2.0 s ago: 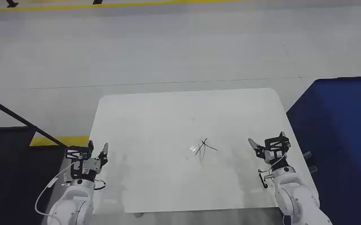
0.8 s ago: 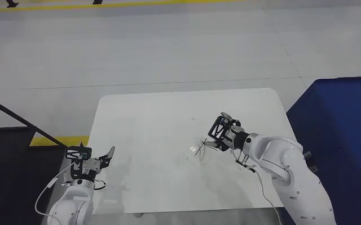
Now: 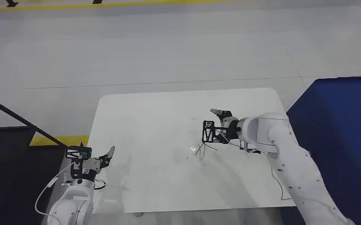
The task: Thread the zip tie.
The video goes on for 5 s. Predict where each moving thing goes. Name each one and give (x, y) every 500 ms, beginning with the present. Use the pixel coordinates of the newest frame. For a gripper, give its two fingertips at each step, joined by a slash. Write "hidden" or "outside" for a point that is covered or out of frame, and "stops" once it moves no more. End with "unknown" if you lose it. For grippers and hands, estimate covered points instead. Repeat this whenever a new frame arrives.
black zip tie bundle: (204, 147) (204, 147) (204, 147) (204, 147) (204, 147) (204, 147) (204, 147) (204, 147) (202, 147) (200, 146) (197, 145)
robot's right gripper: (212, 144)/(214, 109) (210, 150)/(196, 120) (206, 151)/(189, 121) (203, 144)/(197, 134) (201, 142)/(198, 137) (205, 159)/(188, 131) (211, 161)/(195, 137) (200, 151)/(196, 145) (206, 149)/(201, 142) (203, 147)/(197, 141) (191, 150)/(183, 144)

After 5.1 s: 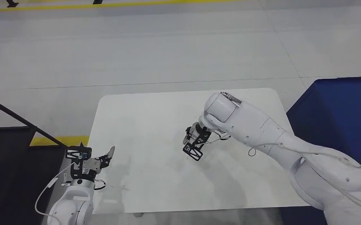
robot's right gripper: (193, 147)/(185, 141) (202, 137)/(194, 131) (196, 140)/(187, 135) (195, 143)/(186, 138) (191, 141)/(189, 139) (190, 140)/(187, 138) (189, 138)/(186, 137) (187, 137)/(187, 136) (192, 134)/(185, 130) (196, 134)/(190, 130) (195, 138)/(188, 133)

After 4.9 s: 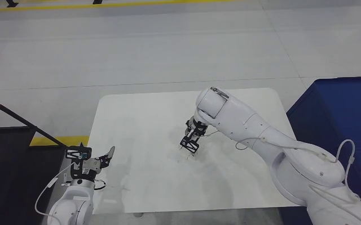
robot's right gripper: (195, 137)/(188, 133) (191, 139)/(184, 134) (192, 142)/(185, 137) (188, 138)/(187, 138) (186, 137)/(185, 137) (187, 138)/(185, 137) (192, 140)/(185, 135) (191, 140)/(185, 136) (188, 137)/(182, 133) (185, 136)/(180, 132) (185, 135)/(181, 132)

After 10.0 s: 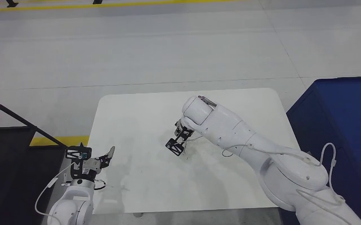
black zip tie bundle: (183, 142) (180, 145) (180, 151) (177, 154) (177, 154) (188, 146) (192, 145) (191, 150) (190, 154) stops
robot's right gripper: (181, 134)/(180, 134) (180, 139)/(180, 139) (181, 143)/(181, 143) (177, 147)/(177, 146) (178, 146)/(177, 146) (186, 138)/(186, 138) (188, 137)/(188, 136) (184, 140)/(184, 140) (189, 146)/(189, 145) (195, 149)/(175, 130) (197, 150)/(174, 128)

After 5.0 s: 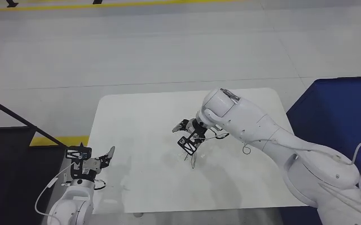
black zip tie bundle: (192, 155) (192, 155) (192, 155) (192, 155) (192, 155) (191, 155) (191, 155) (189, 154) (187, 154) (186, 152) (184, 151)
robot's right gripper: (197, 150)/(174, 128) (200, 155)/(175, 137) (197, 154)/(188, 148) (197, 154)/(187, 148) (193, 153)/(187, 149) (196, 156)/(188, 151) (192, 157)/(183, 152) (189, 156)/(182, 151) (186, 154)/(181, 152) (183, 152)/(183, 152) (177, 147)/(177, 147)

